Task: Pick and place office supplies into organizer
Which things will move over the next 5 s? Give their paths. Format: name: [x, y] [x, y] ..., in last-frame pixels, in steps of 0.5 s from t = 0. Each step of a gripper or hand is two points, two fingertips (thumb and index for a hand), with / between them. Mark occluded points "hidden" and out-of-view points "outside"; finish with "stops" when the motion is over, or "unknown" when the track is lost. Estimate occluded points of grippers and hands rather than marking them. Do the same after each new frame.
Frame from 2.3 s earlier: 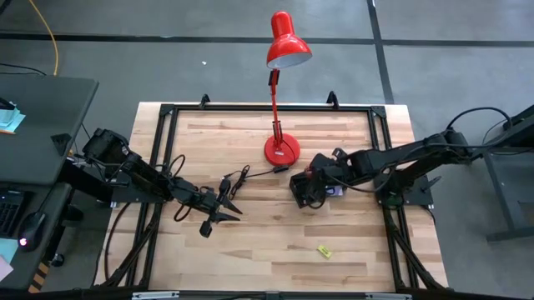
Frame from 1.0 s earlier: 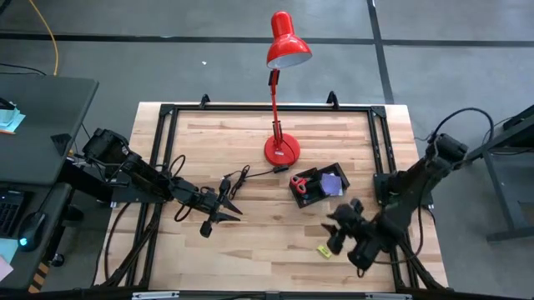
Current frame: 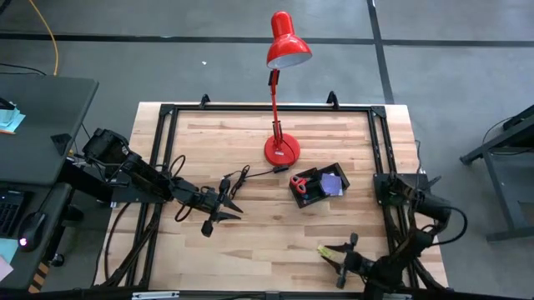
small yellow eraser: [325, 252] [325, 252] [324, 252] [323, 249] [322, 240] [323, 224] [320, 216] hidden hidden hidden hidden
robot's right gripper: [320, 255]/[323, 246] [319, 252]/[322, 244] [320, 251]/[323, 243] [319, 248]/[320, 246] [315, 236]/[315, 235] [320, 221]/[320, 221] [313, 208]/[313, 208] [312, 196]/[312, 196] [312, 194]/[312, 194] [307, 196]/[310, 191] [306, 198]/[310, 191]

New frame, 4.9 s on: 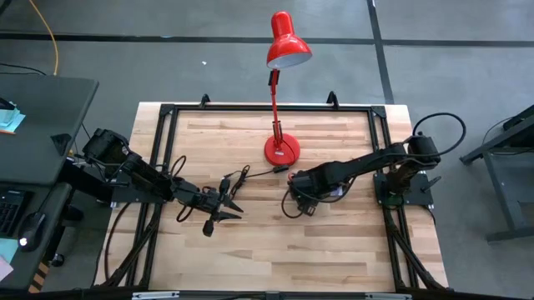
robot's left gripper: [243, 213]/[242, 218] [243, 213]/[242, 218] [243, 212]/[242, 217] [244, 208]/[243, 213] [244, 214]/[242, 219] [245, 209]/[243, 214] [237, 200]/[235, 205] [232, 194]/[230, 199] [225, 178]/[223, 183] [219, 169]/[218, 173] [210, 180]/[208, 184]
robot's right gripper: [309, 196]/[313, 190] [307, 199]/[313, 190] [309, 202]/[315, 191] [275, 231]/[277, 217] [298, 225]/[299, 212] [322, 212]/[322, 199] [331, 210]/[329, 197] [335, 206]/[334, 194] [342, 203]/[339, 189] [342, 198]/[340, 185] [353, 215]/[346, 202]

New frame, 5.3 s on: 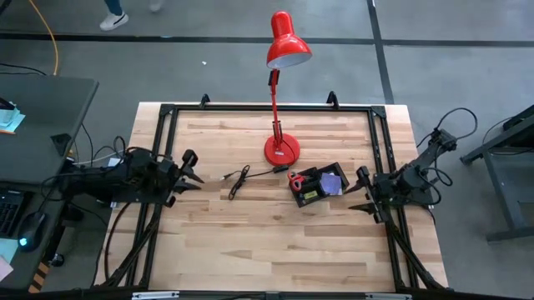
robot's right gripper: [348, 206]/[343, 193] [339, 188]/[339, 175] [334, 177]/[336, 165] stops

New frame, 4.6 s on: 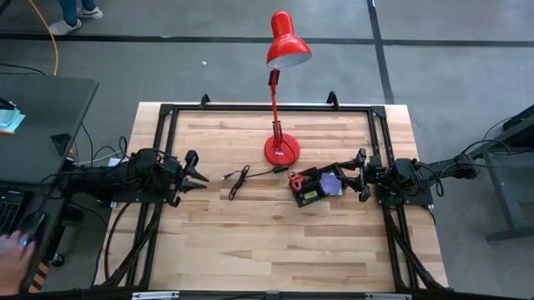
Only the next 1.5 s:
human hand: [0, 247]/[6, 235] [5, 243]/[14, 231] [10, 239]/[23, 226] [12, 237]/[28, 223]

